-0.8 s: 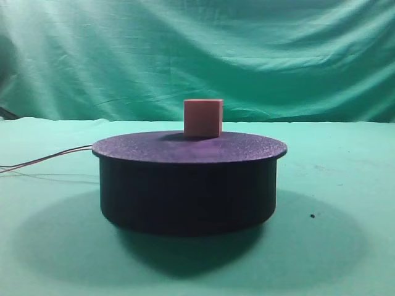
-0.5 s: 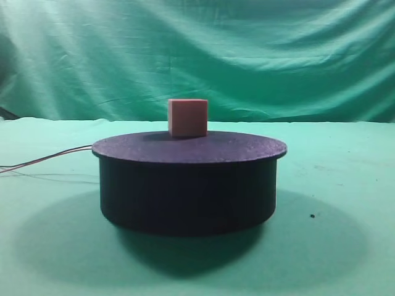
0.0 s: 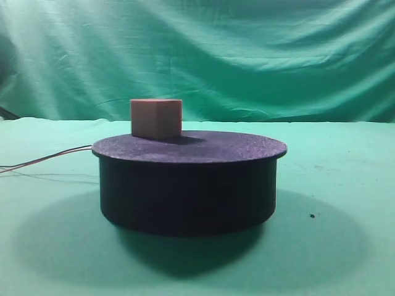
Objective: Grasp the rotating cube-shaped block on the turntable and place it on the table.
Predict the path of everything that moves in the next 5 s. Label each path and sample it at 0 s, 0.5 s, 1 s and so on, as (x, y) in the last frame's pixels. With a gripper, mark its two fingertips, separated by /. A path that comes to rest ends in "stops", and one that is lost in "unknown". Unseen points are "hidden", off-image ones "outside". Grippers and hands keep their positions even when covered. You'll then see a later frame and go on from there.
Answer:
pink cube block: (156, 118) (134, 121) (139, 126) (169, 129) (207, 129) (241, 126) (259, 106) (302, 38) (343, 110) (384, 182) (386, 185)
black robot gripper: outside outside outside outside outside (204, 44)/(298, 83) (229, 101)/(277, 111) (275, 31)/(313, 32) (302, 63)/(326, 65) (329, 96)/(340, 97) outside

